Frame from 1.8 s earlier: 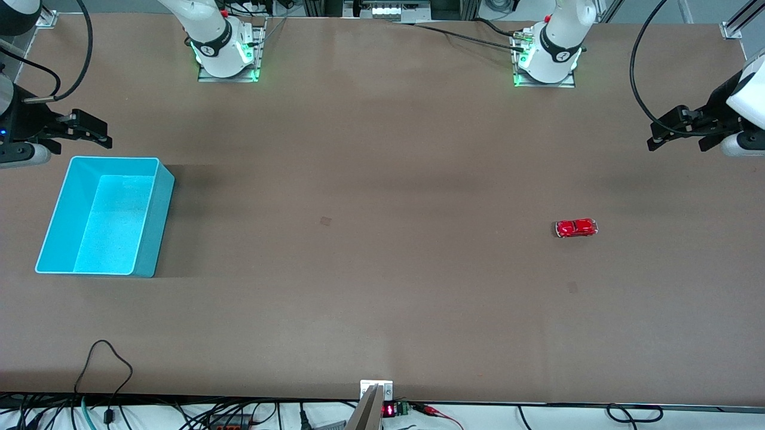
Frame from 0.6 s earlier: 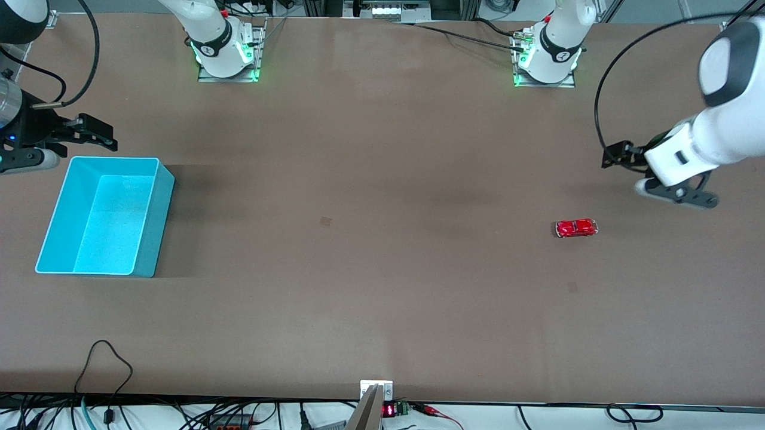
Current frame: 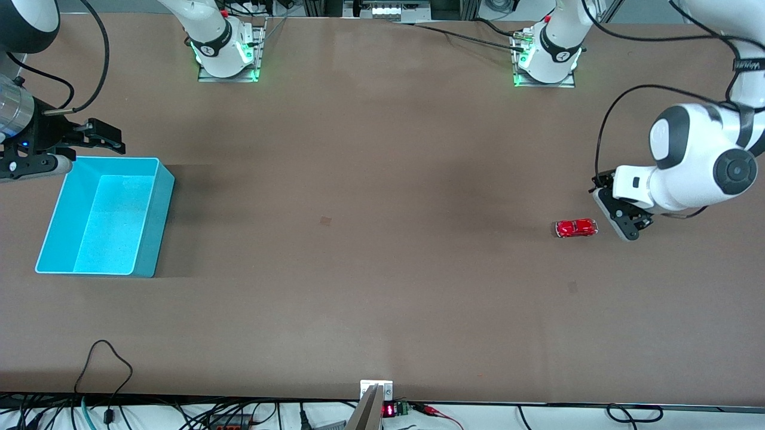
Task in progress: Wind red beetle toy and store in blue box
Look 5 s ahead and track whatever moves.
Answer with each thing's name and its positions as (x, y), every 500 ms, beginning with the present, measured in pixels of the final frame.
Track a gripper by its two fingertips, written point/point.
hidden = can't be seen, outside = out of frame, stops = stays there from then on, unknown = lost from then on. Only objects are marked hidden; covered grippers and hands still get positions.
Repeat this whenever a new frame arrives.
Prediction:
red beetle toy car: (576, 228) (576, 228) (576, 228) (576, 228) (576, 227) (575, 225) (591, 223) (609, 222) (592, 221) (513, 220) (433, 219)
robot's left gripper: (592, 192)/(612, 221) (588, 211)/(594, 243) (577, 210)/(583, 240) (575, 212)/(581, 237) (575, 219)/(579, 233) (575, 217)/(578, 230) (576, 217)/(579, 230) (604, 214)/(605, 228) (628, 212)/(631, 227) (627, 199)/(622, 233) (606, 188)/(601, 225)

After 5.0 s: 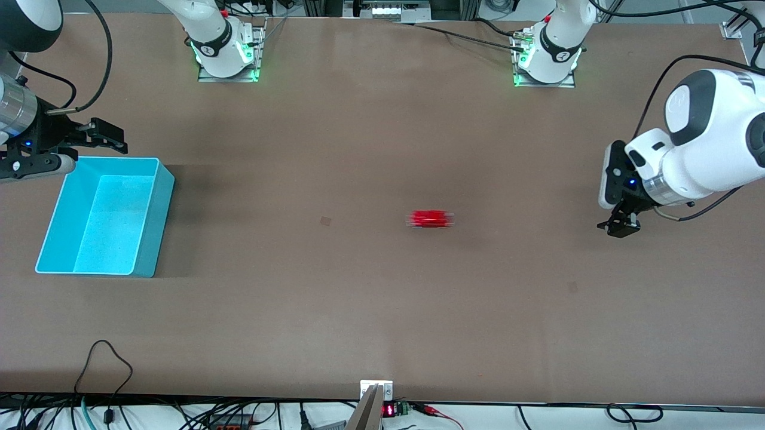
red beetle toy car: (430, 219) (349, 217) (268, 216) (189, 215) (189, 215) (189, 215) (189, 215) (189, 215) (189, 215) (194, 221) (155, 215)
robot's left gripper: (606, 188)/(601, 225) (585, 196)/(602, 232) (616, 220)/(661, 242) (656, 206)/(703, 210) (656, 185)/(702, 185) (652, 173)/(697, 172) (652, 162)/(697, 162) stops
robot's right gripper: (78, 156)/(123, 149) (78, 156)/(123, 149) (85, 154)/(128, 148) (102, 156)/(144, 149) (136, 166)/(172, 155) (166, 187)/(189, 162) (176, 212)/(186, 182) (181, 222)/(187, 193) (188, 224)/(193, 201) (188, 227)/(193, 214) (172, 224)/(183, 211)

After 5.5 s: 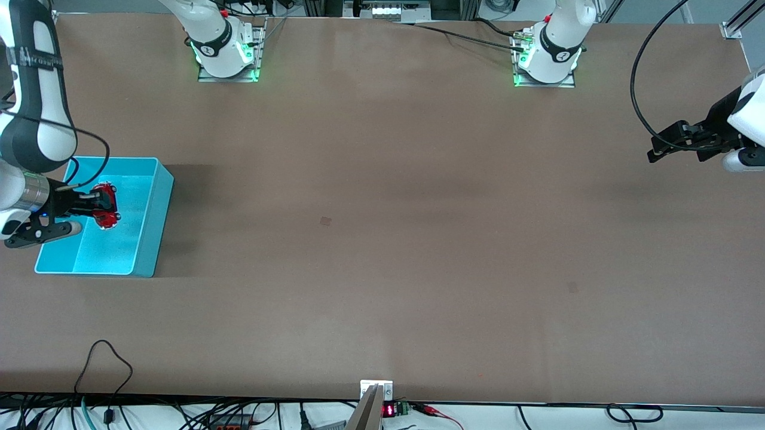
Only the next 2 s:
red beetle toy car: (105, 205) (121, 214) (132, 217) stops
robot's right gripper: (95, 212)/(111, 208) (112, 220)/(127, 220) (111, 221)/(132, 222) (45, 208)/(87, 206) (38, 165)/(87, 158)

